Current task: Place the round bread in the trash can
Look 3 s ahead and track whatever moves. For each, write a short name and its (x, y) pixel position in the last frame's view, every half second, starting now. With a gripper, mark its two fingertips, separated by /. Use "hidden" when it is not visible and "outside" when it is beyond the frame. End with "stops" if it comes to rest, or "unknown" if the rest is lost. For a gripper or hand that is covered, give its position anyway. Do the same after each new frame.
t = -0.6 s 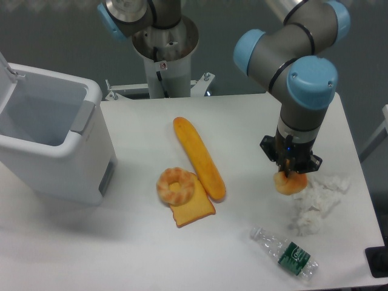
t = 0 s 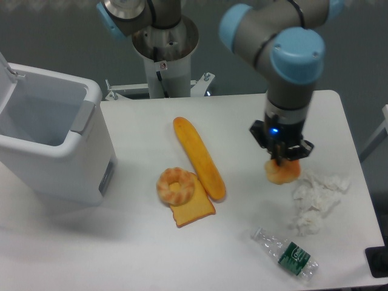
round bread roll: (283, 171) (218, 153) (141, 134) (59, 114) (13, 108) hidden hidden
gripper: (286, 161)/(286, 161) (214, 147)/(214, 147) (133, 126)/(133, 126) (45, 107)/(45, 107) (33, 90)/(0, 66) (73, 100)/(35, 79) (208, 123)/(169, 111)

